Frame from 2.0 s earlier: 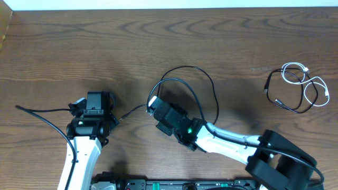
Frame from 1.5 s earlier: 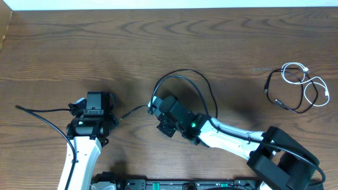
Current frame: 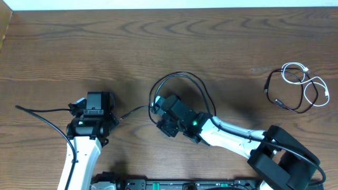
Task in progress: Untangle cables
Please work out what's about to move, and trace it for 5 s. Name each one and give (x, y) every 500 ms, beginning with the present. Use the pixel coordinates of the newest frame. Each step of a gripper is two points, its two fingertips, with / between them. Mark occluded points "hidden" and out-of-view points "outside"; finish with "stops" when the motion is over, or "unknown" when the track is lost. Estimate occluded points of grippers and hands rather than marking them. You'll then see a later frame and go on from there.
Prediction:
robot's right gripper: (159, 124)/(168, 112) (166, 128)/(167, 124) (166, 131)/(172, 121) (164, 134)/(175, 113) (169, 126)/(172, 119) (166, 136)/(175, 120) (164, 139)/(174, 126) (168, 133)/(169, 133) (166, 131)/(166, 131) (163, 129)/(166, 125) (159, 132)/(168, 121)

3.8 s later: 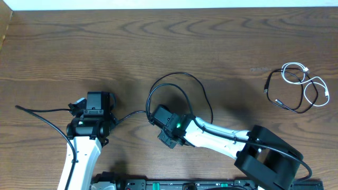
long black cable: (172, 108) (171, 106) (170, 105) (170, 105) (170, 104) (165, 92) (168, 80) (176, 76) (238, 77) (257, 86) (274, 92)
robot's right gripper: (168, 133)/(168, 133) (164, 127)/(164, 127) (159, 134)/(170, 120) (162, 127)/(164, 124) (163, 125)/(163, 125) (161, 108)/(161, 108) (164, 94)/(164, 94) (177, 89)/(177, 89) (231, 77)/(231, 77) (282, 73)/(282, 73) (337, 68)/(337, 68)

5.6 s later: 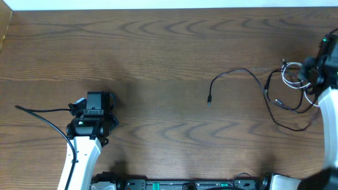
long black cable: (279, 96) (289, 100) (290, 101) (290, 101) (290, 101) (290, 101) (294, 102) (301, 104) (309, 106) (315, 107) (313, 106)
robot's right gripper: (313, 69)/(319, 70) (269, 71)/(287, 76) (232, 85)/(244, 87) (212, 92)/(222, 94) (208, 95)/(215, 96) (210, 97)/(212, 98) (231, 92)/(231, 92) (297, 70)/(297, 70) (335, 83)/(335, 83) (321, 81)/(334, 91) (293, 83)/(316, 101)

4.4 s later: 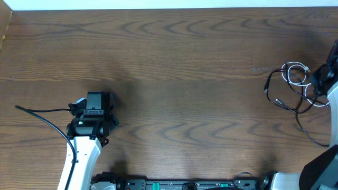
robot's right gripper: (327, 83)/(333, 88) (297, 80)/(320, 98) (271, 97)/(293, 113) (242, 108)/(265, 118) (240, 108)/(263, 118) (240, 108)/(263, 117) (249, 97)/(274, 105) (244, 135)/(268, 142) (243, 136)/(267, 143) (243, 134)/(267, 139) (251, 112)/(276, 113)

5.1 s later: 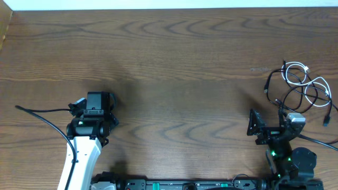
robot's right gripper: (252, 110)/(278, 110) (258, 104)/(284, 106) (258, 105)/(284, 106) (258, 105)/(284, 106) (258, 105)/(284, 106) (256, 106)/(284, 105) (254, 108)/(286, 103) (254, 108)/(286, 103) (243, 111)/(272, 102) (243, 111)/(272, 102) (249, 109)/(279, 103)

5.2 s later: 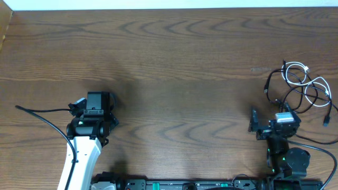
robot's left gripper: (81, 136)/(103, 120) (81, 136)/(103, 120) (81, 136)/(103, 120) (81, 136)/(103, 119) (69, 135)/(91, 114) (69, 136)/(91, 114) (70, 142)/(90, 122) (70, 147)/(90, 126) (71, 148)/(91, 129) (58, 116)/(74, 102) (61, 114)/(76, 100)
robot's right gripper: (253, 107)/(284, 104) (257, 106)/(288, 106) (270, 105)/(302, 109) stops

